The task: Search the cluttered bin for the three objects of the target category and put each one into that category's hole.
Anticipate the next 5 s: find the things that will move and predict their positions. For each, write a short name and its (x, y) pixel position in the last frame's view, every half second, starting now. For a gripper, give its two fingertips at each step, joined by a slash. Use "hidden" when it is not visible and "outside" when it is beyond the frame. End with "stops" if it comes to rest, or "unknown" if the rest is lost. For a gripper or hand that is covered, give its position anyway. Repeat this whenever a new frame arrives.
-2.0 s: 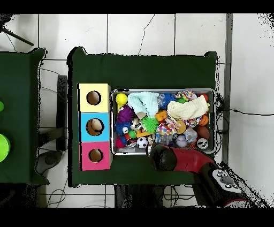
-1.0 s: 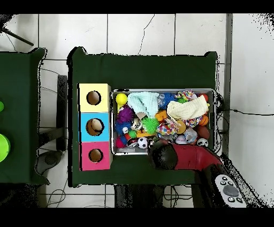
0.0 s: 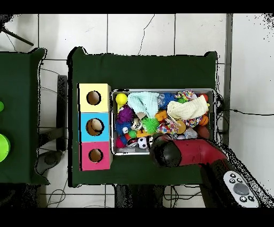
gripper: (154, 136)/(162, 134) (145, 133)/(153, 130) (138, 136)/(146, 132) (139, 138)/(146, 133) (141, 135)/(147, 131) (144, 134)/(151, 131) (151, 133)/(158, 129) (161, 133)/(168, 129) (161, 132)/(168, 128) (159, 144)/(167, 141) (164, 152)/(172, 149)

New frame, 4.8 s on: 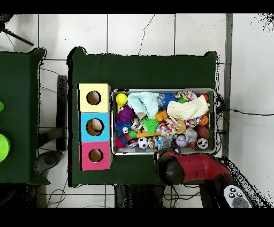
gripper: (163, 151)/(171, 148) (166, 154)/(174, 151) (160, 160)/(168, 158) (151, 167)/(159, 165) (146, 168)/(153, 166) (144, 168)/(152, 166) (147, 164)/(155, 162) (149, 162)/(156, 160) (150, 159)/(158, 157) (152, 155)/(160, 153) (152, 155)/(160, 153)

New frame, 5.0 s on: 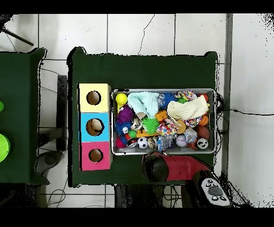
gripper: (152, 155)/(160, 153) (152, 155)/(160, 153) (152, 155)/(160, 153) (152, 155)/(160, 153) (152, 156)/(160, 154) (154, 155)/(162, 153) (155, 157)/(163, 155) (154, 160)/(162, 158) (152, 160)/(160, 159) (149, 157)/(157, 155) (148, 157)/(155, 155)

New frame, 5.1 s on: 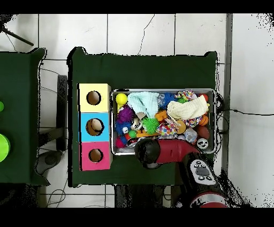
gripper: (148, 157)/(156, 155) (148, 155)/(156, 153) (150, 145)/(158, 143) (152, 140)/(160, 138) (153, 140)/(162, 139) (154, 140)/(162, 139) (156, 139)/(164, 137) (159, 139)/(166, 137) (162, 137)/(170, 134) (163, 132)/(163, 132) (163, 134)/(163, 134)

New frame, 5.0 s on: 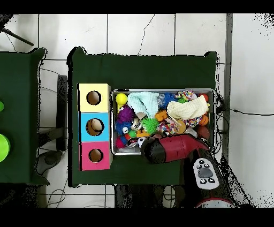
gripper: (163, 134)/(163, 134) (164, 137)/(164, 137) (166, 140)/(166, 140) (158, 136)/(158, 136) (145, 141)/(145, 141) (135, 145)/(135, 145) (128, 146)/(128, 146) (118, 148)/(118, 148) (108, 150)/(108, 150) (103, 154)/(103, 154) (101, 158)/(101, 158)

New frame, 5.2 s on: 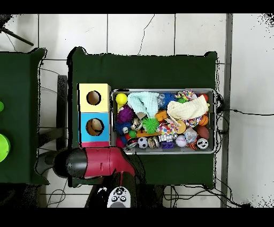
gripper: (100, 157)/(100, 157) (95, 152)/(95, 152) (87, 151)/(87, 151) (85, 144)/(85, 144) (91, 137)/(91, 137) (92, 128)/(92, 128) (89, 120)/(89, 120) (92, 119)/(92, 119) (96, 118)/(96, 118) (96, 119)/(99, 119) (95, 125)/(103, 124)

